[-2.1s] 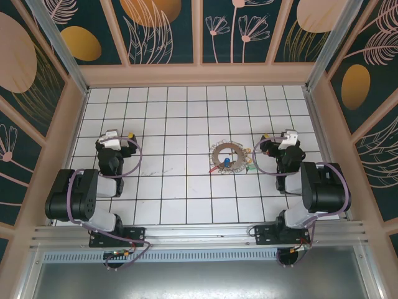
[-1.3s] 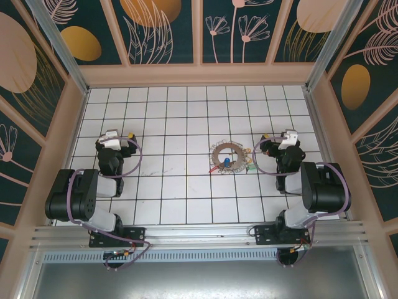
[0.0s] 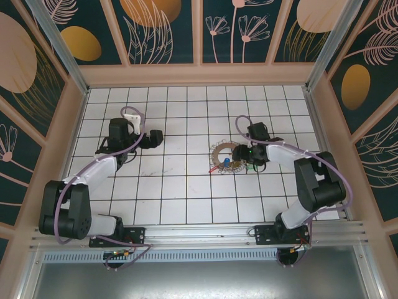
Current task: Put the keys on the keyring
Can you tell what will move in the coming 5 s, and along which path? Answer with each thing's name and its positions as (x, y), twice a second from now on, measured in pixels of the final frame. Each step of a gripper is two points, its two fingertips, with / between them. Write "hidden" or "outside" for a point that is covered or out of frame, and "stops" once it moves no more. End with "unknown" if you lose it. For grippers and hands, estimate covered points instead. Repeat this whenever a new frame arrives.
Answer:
large metal keyring with tagged keys: (228, 156) (224, 153) (223, 151) (219, 149) (219, 142) (219, 140) (214, 142) (204, 144) (191, 139) (188, 137) (193, 138)
robot's left gripper: (142, 132)/(160, 133) (144, 133)/(161, 134) (147, 133)/(163, 133) (164, 135)/(176, 136) (190, 143)/(198, 148) (204, 143)/(207, 145) (204, 139)/(205, 140) (195, 139)/(196, 141) (181, 140)/(182, 142) (179, 139)/(179, 141) (183, 140)/(184, 141)
robot's right gripper: (236, 157)/(250, 160) (234, 151)/(246, 152) (234, 151)/(241, 151) (228, 148)/(234, 147) (229, 139)/(234, 138) (226, 138)/(230, 138) (225, 140)/(232, 140) (228, 139)/(238, 138) (224, 134)/(228, 136) (210, 145)/(214, 145) (209, 145)/(213, 143)

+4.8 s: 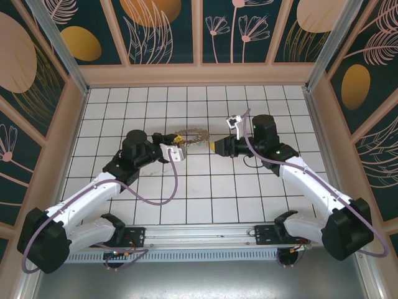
large metal keyring with tagged keys: (192, 137) (196, 140) (197, 140) (199, 141) (200, 141) (200, 141) (204, 147) (208, 154) (212, 161) (207, 153) (206, 156)
robot's left gripper: (182, 138)/(182, 140) (185, 141)/(185, 143) (186, 141)/(186, 143) (188, 140)/(188, 142) (189, 141)/(189, 143) (189, 142)/(190, 143) (190, 140)/(191, 142) (190, 140)/(190, 142) (187, 144)/(189, 156) (194, 141)/(196, 155) (198, 135)/(201, 145)
robot's right gripper: (211, 146)/(214, 144) (208, 142)/(211, 140) (215, 138)/(219, 135) (214, 144)/(218, 142) (213, 145)/(216, 143) (212, 144)/(215, 142) (212, 141)/(214, 140) (213, 141)/(213, 141) (213, 146)/(213, 146) (213, 141)/(213, 141) (211, 142)/(211, 141)

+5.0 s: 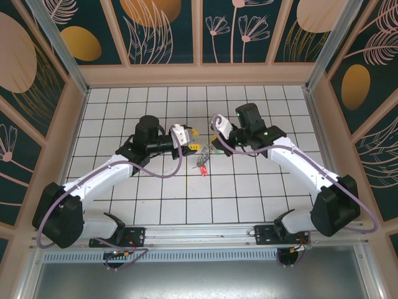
large metal keyring with tagged keys: (206, 156) (205, 158) (204, 160) (203, 163) (206, 164) (206, 165) (205, 165) (202, 164) (198, 163) stops
robot's left gripper: (198, 135)/(200, 145) (200, 139)/(202, 145) (202, 143)/(202, 149) (203, 148)/(204, 154) (204, 150)/(204, 152) (203, 152)/(203, 152) (202, 152)/(202, 152) (200, 149)/(200, 149) (191, 145)/(191, 145) (192, 147)/(192, 148) (194, 147)/(194, 148)
robot's right gripper: (211, 141)/(211, 141) (209, 146)/(209, 146) (207, 148)/(207, 148) (207, 149)/(207, 148) (205, 150)/(205, 149) (208, 153)/(208, 147) (211, 155)/(211, 147) (210, 156)/(212, 145) (263, 118)/(273, 120) (273, 149)/(279, 152) (269, 153)/(273, 155)

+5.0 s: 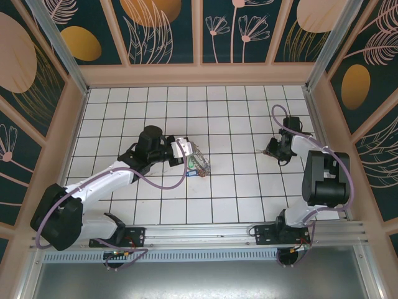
red-headed key: (265, 152) (265, 152) (265, 152) (265, 153) (264, 154) (265, 154) (264, 154) (251, 152) (235, 150) (220, 149) (211, 150)
robot's right gripper: (269, 153)/(273, 155) (267, 147)/(272, 149) (266, 150)/(271, 152) (265, 151)/(270, 152) (263, 153)/(268, 154) (264, 154)/(270, 155) (265, 157)/(269, 157) (263, 155)/(263, 155) (247, 137)/(247, 137) (218, 149)/(218, 149) (201, 155)/(201, 154)

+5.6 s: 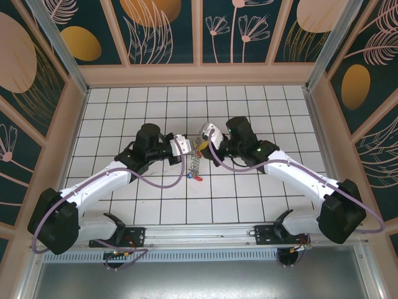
large metal keyring with tagged keys: (195, 158) (195, 157) (195, 158) (198, 158) (197, 157) (200, 158) (205, 158) (204, 160) (202, 161) stops
red-headed key: (199, 151) (198, 149) (197, 146) (203, 144) (203, 146) (206, 146) (207, 147) (207, 150) (206, 153) stops
robot's right gripper: (199, 150)/(199, 150) (198, 146)/(198, 146) (197, 144)/(197, 144) (203, 141)/(203, 141) (204, 144)/(204, 144) (206, 144)/(206, 144) (206, 145)/(207, 142) (211, 141)/(213, 136) (206, 150)/(208, 143) (204, 151)/(205, 149) (205, 153)/(205, 153)

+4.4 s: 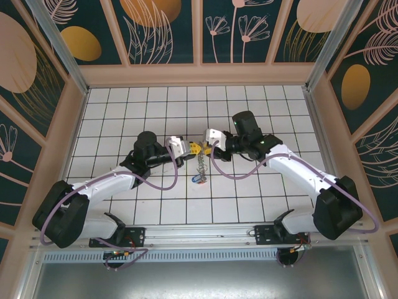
red-headed key: (205, 151) (205, 153) (206, 153) (205, 152) (205, 152) (206, 152) (209, 154) (210, 155) stops
robot's right gripper: (204, 151)/(205, 147) (204, 153)/(204, 153) (206, 152)/(206, 152) (206, 152)/(206, 151) (207, 152)/(207, 152) (207, 151)/(207, 151) (209, 151)/(210, 146) (214, 150)/(215, 143) (212, 152)/(213, 146) (219, 150)/(220, 141) (214, 151)/(214, 147)

